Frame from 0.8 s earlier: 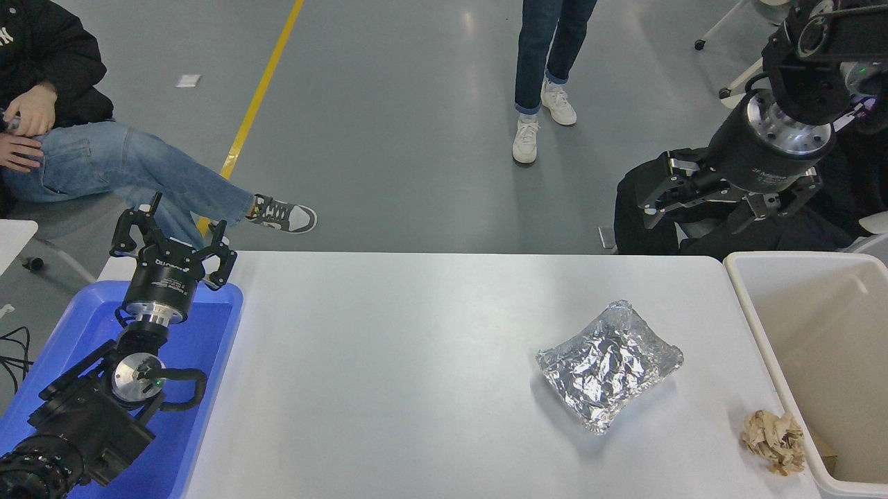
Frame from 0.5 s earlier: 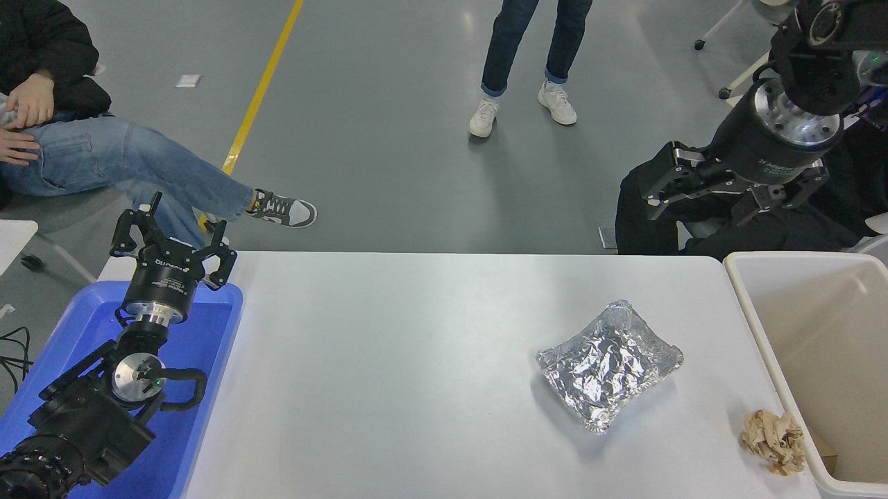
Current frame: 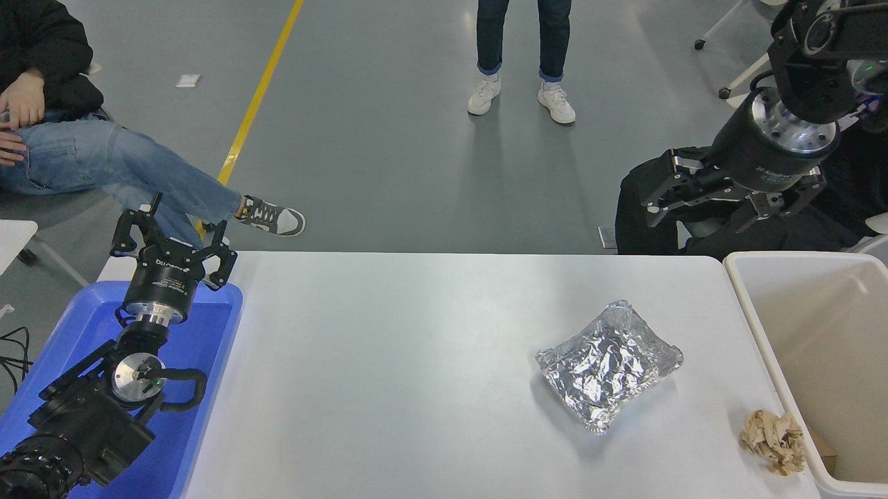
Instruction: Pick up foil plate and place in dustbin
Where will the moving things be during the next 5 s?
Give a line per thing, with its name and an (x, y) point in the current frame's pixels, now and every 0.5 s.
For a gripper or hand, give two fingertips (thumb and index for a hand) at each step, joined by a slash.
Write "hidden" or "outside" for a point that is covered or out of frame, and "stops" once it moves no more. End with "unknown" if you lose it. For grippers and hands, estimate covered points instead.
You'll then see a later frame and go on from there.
crumpled foil plate: (609, 365) (609, 365) (609, 365) (609, 365) (609, 365) (609, 365) (609, 373) (609, 380) (618, 372) (632, 344) (640, 264)
right person's left hand: outside outside outside outside outside outside (784, 143)/(769, 151) (751, 156)/(736, 161) (727, 165)/(712, 168) stops
right person's right hand: outside outside outside outside outside outside (791, 128)/(771, 139) (773, 177)/(754, 188) (761, 214)/(741, 225) (762, 215)/(742, 226) outside
robot's right gripper: (661, 220)/(740, 225) (662, 225)/(741, 231) (666, 247)/(742, 257) (649, 315)/(709, 338) (657, 361)/(706, 393) (635, 379)/(677, 413) (651, 403)/(651, 403) (649, 403)/(649, 403) (669, 393)/(669, 393) (684, 357)/(684, 357) (694, 251)/(694, 251)

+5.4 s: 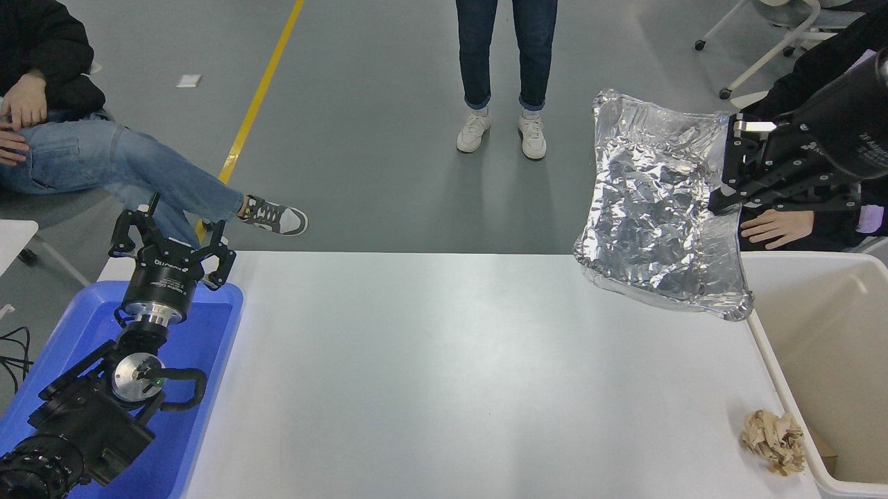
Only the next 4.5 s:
crumpled foil plate: (663, 207) (795, 227) (861, 292) (878, 336) (874, 348) (868, 356) hidden hidden hidden hidden
right person's left hand: outside (727, 165)/(712, 168) (725, 165)/(711, 168) (726, 166)/(711, 169) (727, 166)/(712, 169) (720, 163)/(695, 156) stops
robot's right gripper: (727, 209)/(727, 209) (860, 236)/(860, 236) outside outside outside outside outside outside (812, 306)/(883, 349) (692, 240)/(770, 261)

